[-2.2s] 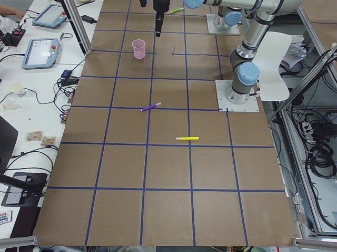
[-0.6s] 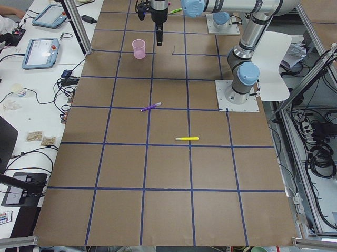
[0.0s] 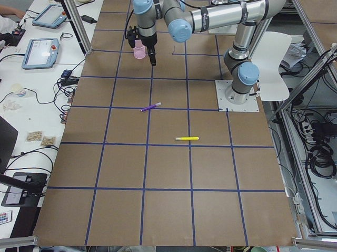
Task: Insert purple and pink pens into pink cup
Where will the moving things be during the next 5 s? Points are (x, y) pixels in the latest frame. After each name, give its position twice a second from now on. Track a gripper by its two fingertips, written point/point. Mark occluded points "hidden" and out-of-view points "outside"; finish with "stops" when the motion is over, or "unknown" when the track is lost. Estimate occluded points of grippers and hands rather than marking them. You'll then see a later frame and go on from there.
purple pen: (151, 107) (151, 107) (151, 107) (151, 107) (151, 107) (151, 107) (151, 107) (151, 107) (151, 107) (150, 101) (149, 96)
pink pen: hidden hidden (165, 6) (165, 6) (165, 6) (165, 6) (165, 6) (165, 4) (164, 1) (160, 4) (155, 7)
robot's left gripper: (152, 71)/(149, 58) (147, 92)/(143, 80) (148, 107)/(142, 95) (150, 114)/(143, 103) (150, 113)/(142, 103) (149, 111)/(144, 105) (148, 111)/(144, 106) (147, 112)/(144, 108) (145, 110)/(144, 108) (144, 106)/(143, 104) (144, 101)/(142, 99)
robot's right gripper: outside outside outside (171, 3)/(163, 0) (171, 6)/(165, 4) (170, 6)/(166, 5) (169, 7)/(166, 6) (169, 7)/(167, 6) outside outside outside

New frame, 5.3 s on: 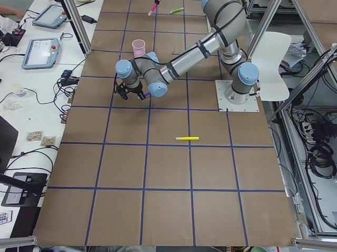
purple pen: (149, 93) (149, 92) (149, 92) (148, 91) (148, 90) (148, 88) (145, 75) (141, 57) (139, 47) (138, 39) (137, 38)
pink pen: (153, 9) (149, 19) (145, 29) (144, 36) (142, 41) (138, 46) stops
robot's left gripper: (143, 98)/(142, 96) (143, 96)/(142, 94) (143, 96)/(142, 94) (143, 95)/(142, 93) (143, 95)/(142, 93) (143, 93)/(142, 91) (141, 85)/(140, 83) (135, 62)/(134, 60) (131, 44)/(131, 43) (130, 36)/(131, 34) (128, 31)/(129, 30)
robot's right gripper: (158, 5)/(156, 4) (159, 16)/(158, 14) (150, 23)/(148, 22) (148, 33)/(146, 32) (147, 33)/(145, 32) (149, 34)/(142, 29) (149, 9)/(141, 1) outside outside stops

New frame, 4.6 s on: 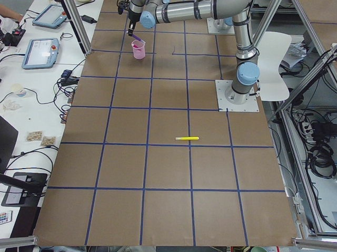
robot's left gripper: (130, 35)/(131, 34) (128, 31)/(129, 29) (130, 30)/(131, 29) (131, 32)/(132, 31) (131, 32)/(132, 31) (131, 35)/(132, 33) (132, 36)/(133, 35) (130, 38)/(134, 33) (132, 40)/(137, 34) (139, 47)/(142, 38) (150, 40)/(152, 30)

